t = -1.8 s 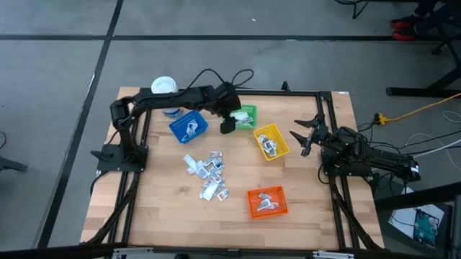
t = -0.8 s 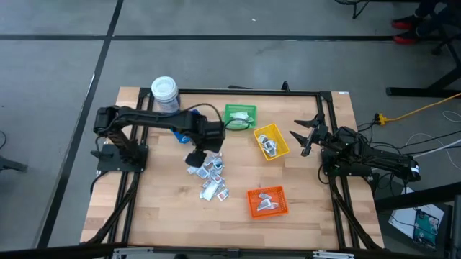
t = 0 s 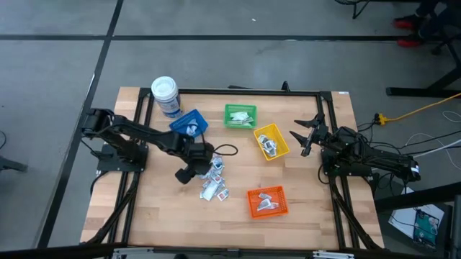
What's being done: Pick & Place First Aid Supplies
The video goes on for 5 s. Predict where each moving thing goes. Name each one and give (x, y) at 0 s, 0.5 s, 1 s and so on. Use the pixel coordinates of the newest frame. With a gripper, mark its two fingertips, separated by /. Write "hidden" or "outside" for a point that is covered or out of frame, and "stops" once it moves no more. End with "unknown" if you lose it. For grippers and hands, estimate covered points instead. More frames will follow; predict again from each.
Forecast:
small blue-and-white square packet: (202, 173) (202, 173) hidden (202, 173) hidden hidden (208, 171) (208, 166) (212, 153) (215, 140) hidden
robot's left gripper: (208, 167)/(201, 175) (209, 168)/(202, 175) (206, 173)/(202, 176) (205, 173)/(204, 174) (208, 171)/(203, 176) (205, 174)/(205, 174) (208, 172)/(208, 172) (202, 171)/(202, 171) (214, 165)/(214, 165) (217, 137)/(217, 137) (193, 126)/(193, 126)

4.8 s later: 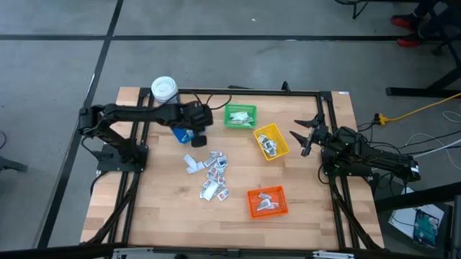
robot's left gripper: (204, 125)/(204, 125) (189, 131)/(189, 131) (189, 127)/(191, 132) (195, 140)/(194, 147) (198, 160)/(194, 165) (200, 163)/(196, 168) (198, 163)/(194, 168) (197, 165)/(196, 168) (198, 166)/(197, 166) (200, 165)/(200, 165) (203, 166)/(203, 166)

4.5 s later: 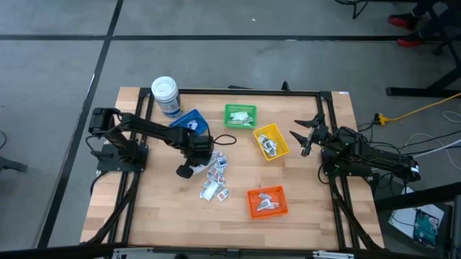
white wrapped bandage: hidden hidden hidden hidden hidden (205, 155) (220, 137) (238, 119) (242, 115) (243, 115) hidden
robot's left gripper: (200, 165)/(200, 165) (203, 166)/(203, 166) (204, 159)/(202, 164) (201, 160)/(200, 162) (200, 161)/(199, 161) (209, 151)/(209, 152) (226, 131)/(226, 132) (239, 114)/(239, 114) (246, 110)/(246, 110) (245, 115)/(245, 115) (241, 116)/(241, 117)

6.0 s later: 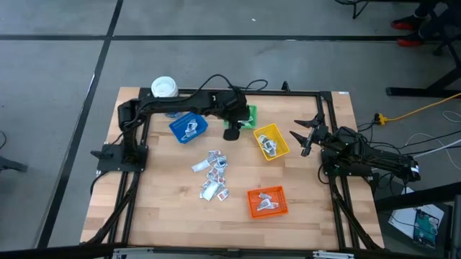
white wrapped bandage: (201, 166) (201, 166) hidden hidden hidden hidden hidden hidden (222, 170) (236, 153) (244, 135)
robot's left gripper: (245, 119)/(244, 125) (229, 140)/(227, 146) (203, 163)/(200, 168) (196, 170)/(193, 175) (197, 170)/(194, 174) (197, 173)/(195, 175) (194, 183)/(194, 183) (191, 198)/(191, 198) (215, 192)/(215, 192) (235, 163)/(235, 163) (250, 130)/(250, 130)

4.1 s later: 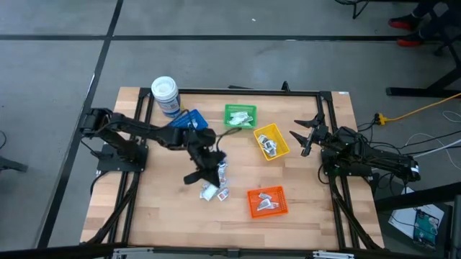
white wrapped bandage: (222, 170) (240, 149) (244, 131) (245, 115) (243, 117) (242, 118) stops
robot's left gripper: (220, 187)/(220, 187) (238, 157)/(238, 157) (251, 124)/(251, 124) (246, 121)/(246, 121) (242, 117)/(243, 120) (241, 115)/(243, 120) (241, 124)/(242, 130) (243, 134)/(242, 140) (240, 152)/(238, 158) (233, 166)/(230, 171) (225, 175)/(222, 180)

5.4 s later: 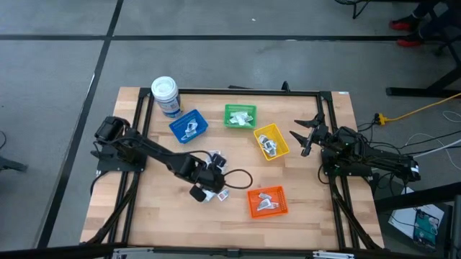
robot's left gripper: (220, 177)/(217, 181) (217, 166)/(215, 170) (222, 164)/(219, 168) (224, 163)/(221, 167) (226, 160)/(224, 163) (225, 160)/(225, 161) (228, 156)/(228, 156) (218, 136)/(218, 136) (201, 126)/(201, 126) (193, 125)/(193, 125) (191, 120)/(192, 123)

